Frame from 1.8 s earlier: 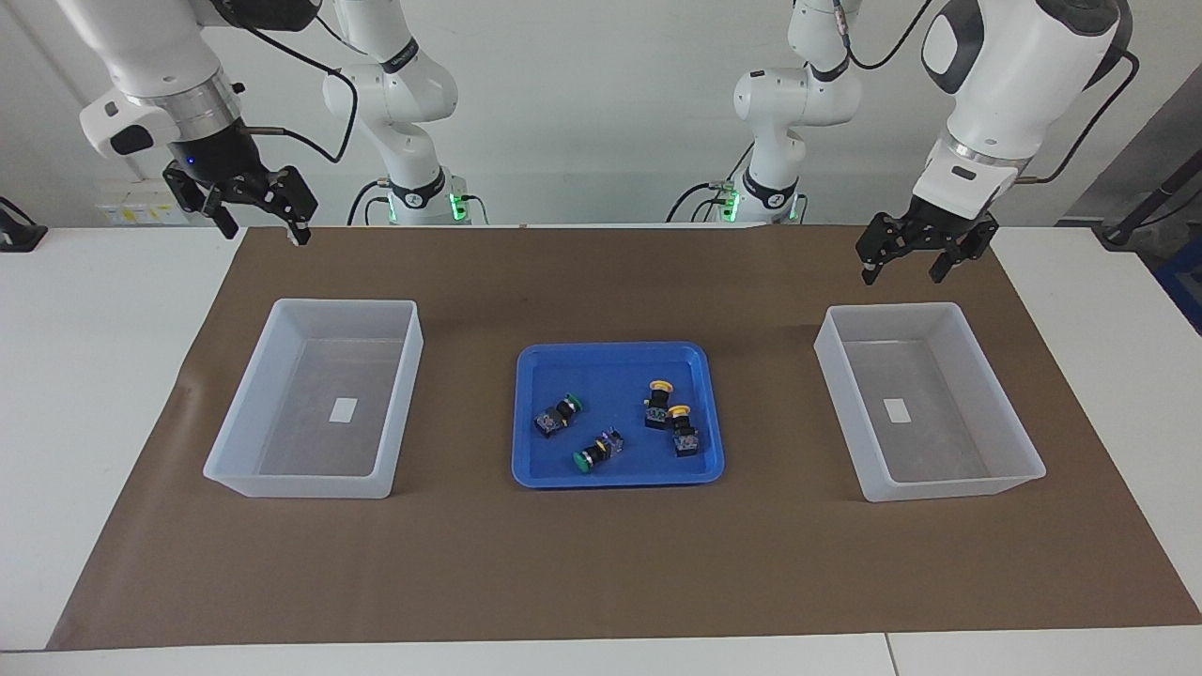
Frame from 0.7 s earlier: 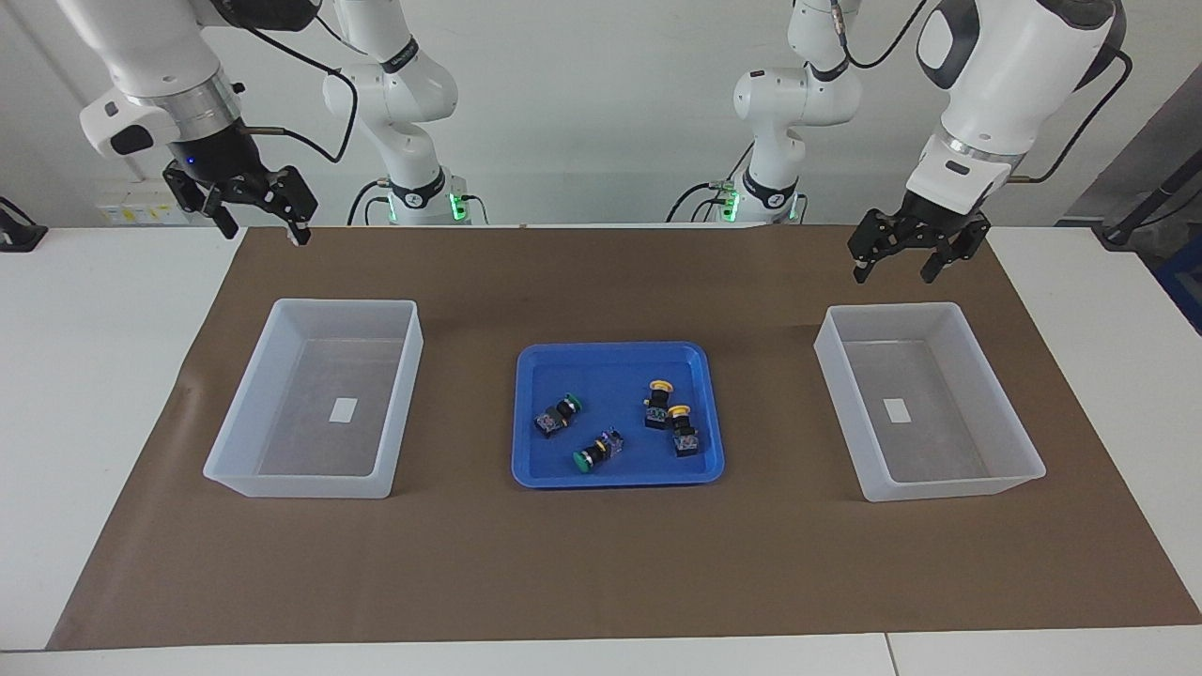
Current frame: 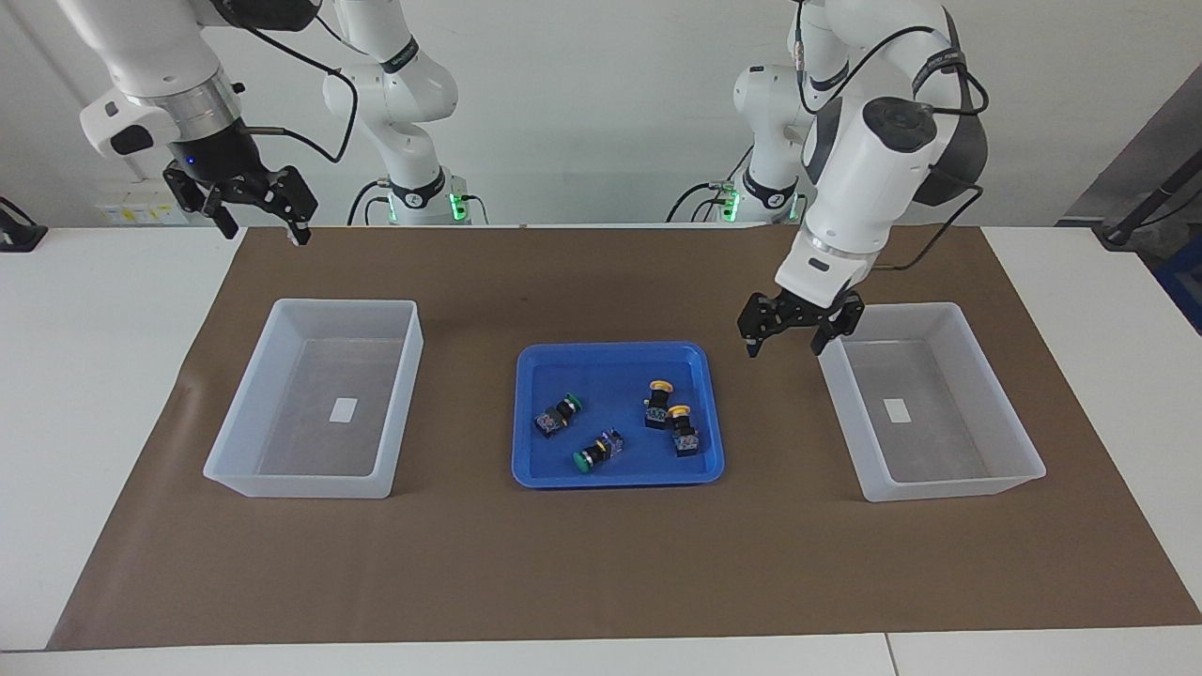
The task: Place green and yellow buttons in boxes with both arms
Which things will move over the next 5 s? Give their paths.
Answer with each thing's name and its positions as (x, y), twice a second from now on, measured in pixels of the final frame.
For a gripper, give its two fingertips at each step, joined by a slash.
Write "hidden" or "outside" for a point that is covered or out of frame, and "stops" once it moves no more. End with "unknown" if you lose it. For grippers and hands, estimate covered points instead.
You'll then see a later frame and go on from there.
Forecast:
yellow button: (684, 430) (684, 430) (684, 430) (684, 430) (683, 430) (680, 430) (674, 428) (676, 426) (714, 421) (824, 412) (941, 407)
robot's left gripper: (754, 355)/(813, 352) (686, 394)/(741, 393) (645, 414)/(698, 416) (649, 419)/(701, 421) (649, 426)/(700, 428) (652, 432)/(692, 434) (659, 435)/(684, 436) (660, 434)/(686, 435) (684, 426)/(711, 425) (819, 413)/(847, 407) (945, 406)/(974, 402)
robot's right gripper: (234, 233)/(302, 239) (234, 233)/(302, 239) (234, 233)/(302, 239) (234, 233)/(302, 239) (234, 233)/(302, 239) (234, 233)/(302, 239) (234, 233)/(302, 239) (234, 233)/(302, 239) (234, 233)/(302, 239) (235, 233)/(302, 239) (294, 261)/(363, 264)

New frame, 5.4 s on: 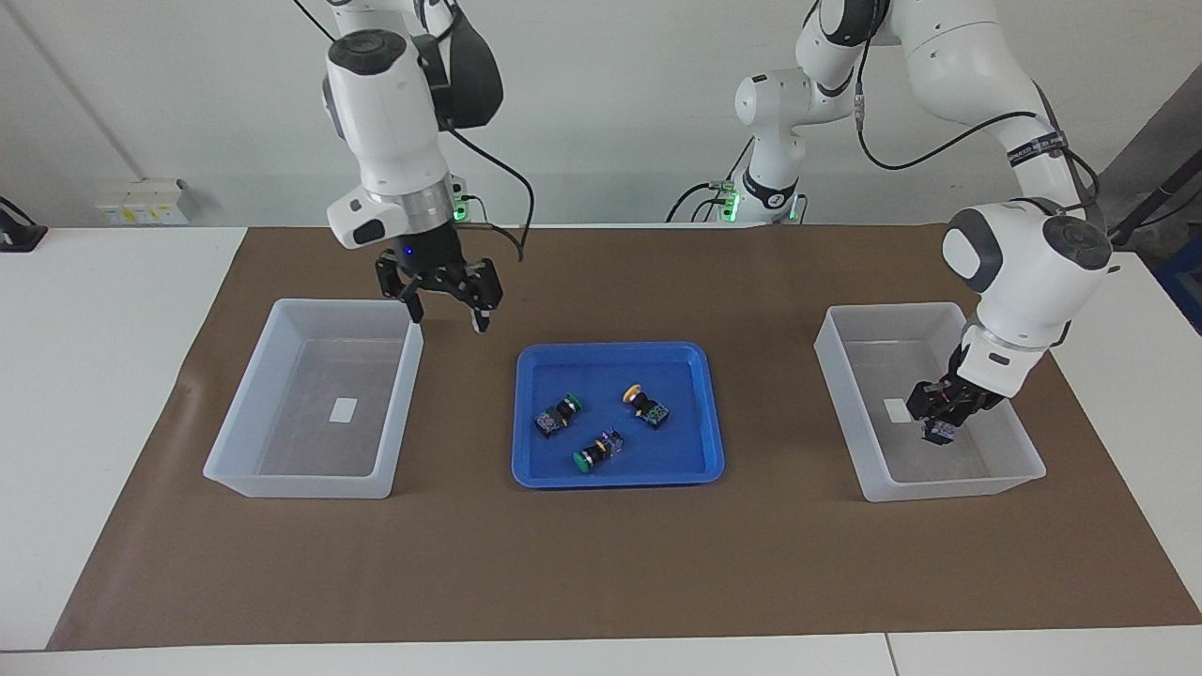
yellow button: (941, 421) (926, 428) (915, 430) stops
green button: (558, 415) (558, 415) (558, 415) (558, 415) (555, 413) (532, 388) (386, 351) (291, 374) (307, 398) (325, 404) (327, 404)
robot's left gripper: (931, 426)/(957, 423) (915, 437)/(940, 433) (904, 440)/(927, 435) (895, 439)/(929, 432) (915, 421)/(958, 413) (861, 384)/(910, 380) (751, 383)/(794, 368) (697, 396)/(723, 370) (660, 397)/(681, 368) (640, 410)/(660, 382) (631, 416)/(648, 392)
robot's right gripper: (419, 318)/(480, 325) (529, 382)/(579, 397) (541, 399)/(585, 419) (539, 401)/(581, 424) (547, 411)/(567, 422) (536, 393)/(556, 404) (389, 338)/(414, 345) (268, 362)/(297, 363) (307, 403)/(332, 403) (305, 400)/(348, 399) (282, 378)/(341, 381)

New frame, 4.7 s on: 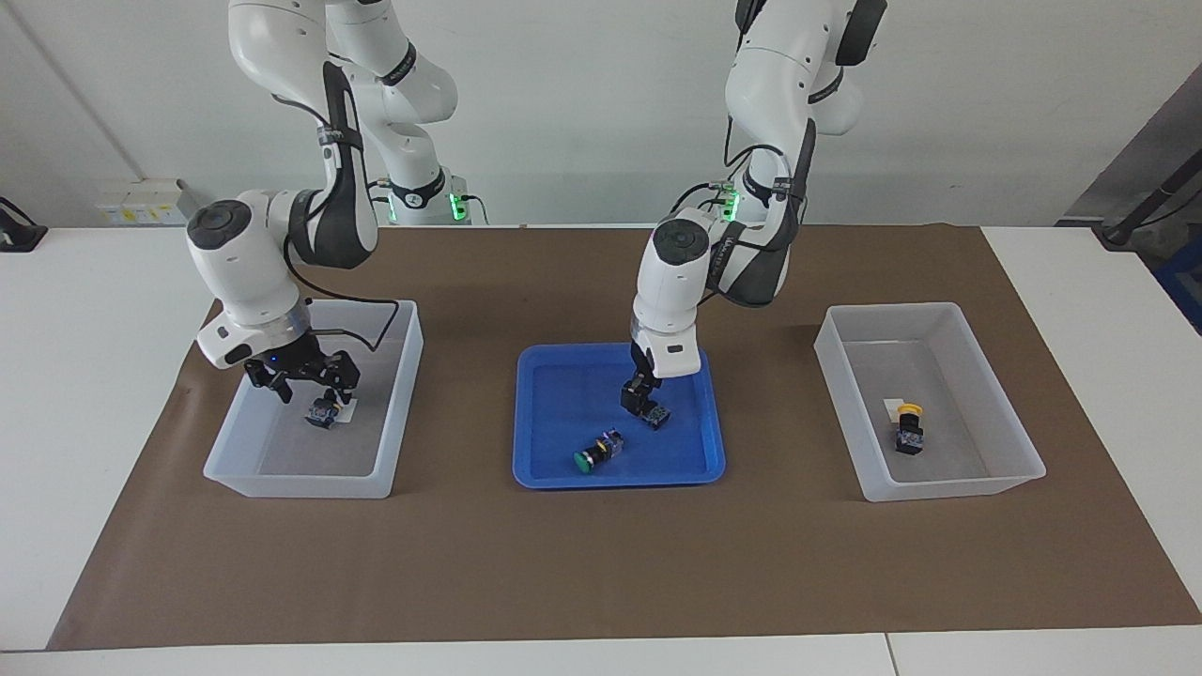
yellow button: (646, 406) (649, 405) (652, 404) (665, 403) (736, 397) (817, 392) (886, 392) (951, 392) (937, 398) (944, 398) (936, 407)
robot's left gripper: (635, 414)/(653, 389) (633, 416)/(648, 395) (638, 413)/(646, 401) (639, 413)/(647, 402) (668, 413)/(677, 400) (793, 395)/(804, 381) (898, 387)/(915, 379) (949, 381)/(966, 377) (923, 390)/(940, 388) (932, 392)/(949, 389) (923, 403)/(939, 401)
robot's right gripper: (290, 399)/(345, 400) (262, 343)/(325, 346) (227, 253)/(295, 258) (223, 243)/(292, 249) (225, 244)/(294, 250) (324, 290)/(388, 301) (461, 375)/(516, 391) (550, 419)/(599, 438) (568, 437)/(617, 453) stops

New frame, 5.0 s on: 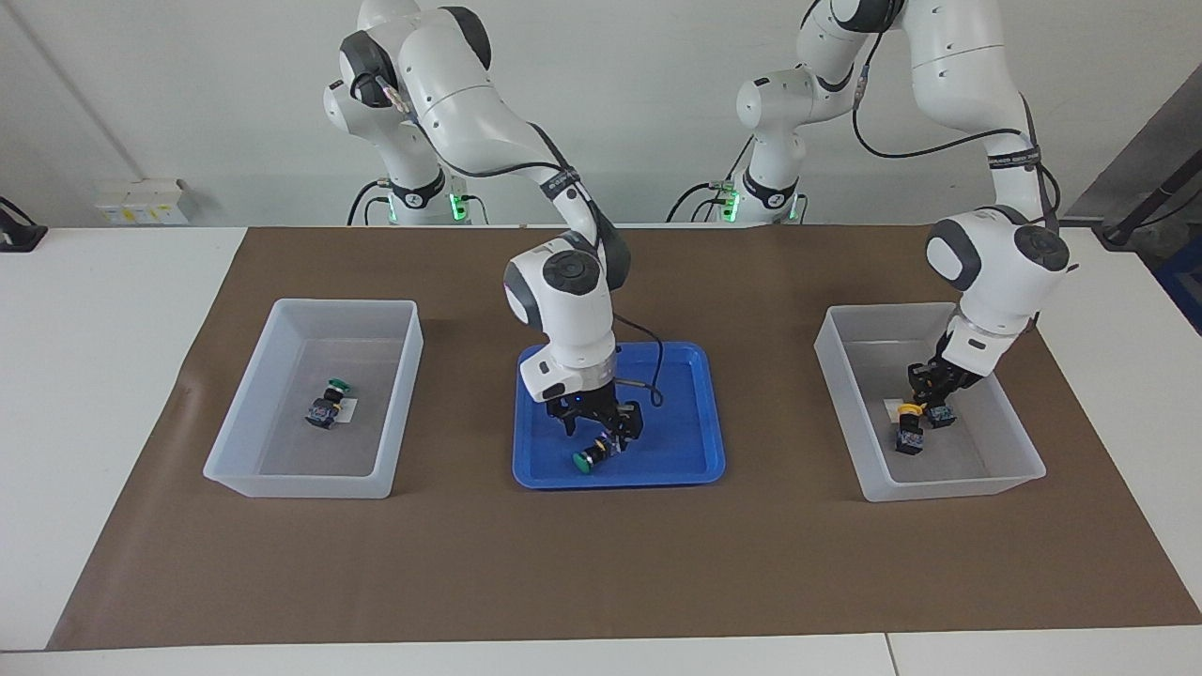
green button: (599, 451) (598, 451) (594, 451) (585, 437) (500, 391) (357, 398) (348, 412) stops
robot's left gripper: (923, 403)/(939, 401) (918, 405)/(947, 402) (923, 394)/(958, 392) (909, 354)/(948, 354) (919, 300)/(960, 300) (903, 262)/(967, 258) (887, 273)/(948, 269) (873, 274)/(934, 269) (877, 277)/(938, 272) (876, 270)/(935, 267) (881, 265)/(941, 262)
robot's right gripper: (573, 433)/(621, 446) (575, 435)/(625, 447) (572, 435)/(617, 446) (583, 429)/(601, 434) (516, 372)/(535, 378) (345, 380)/(366, 382) (336, 392)/(355, 392) (303, 391)/(359, 391) (241, 301)/(309, 305) (210, 224)/(277, 235) (215, 228)/(280, 239)

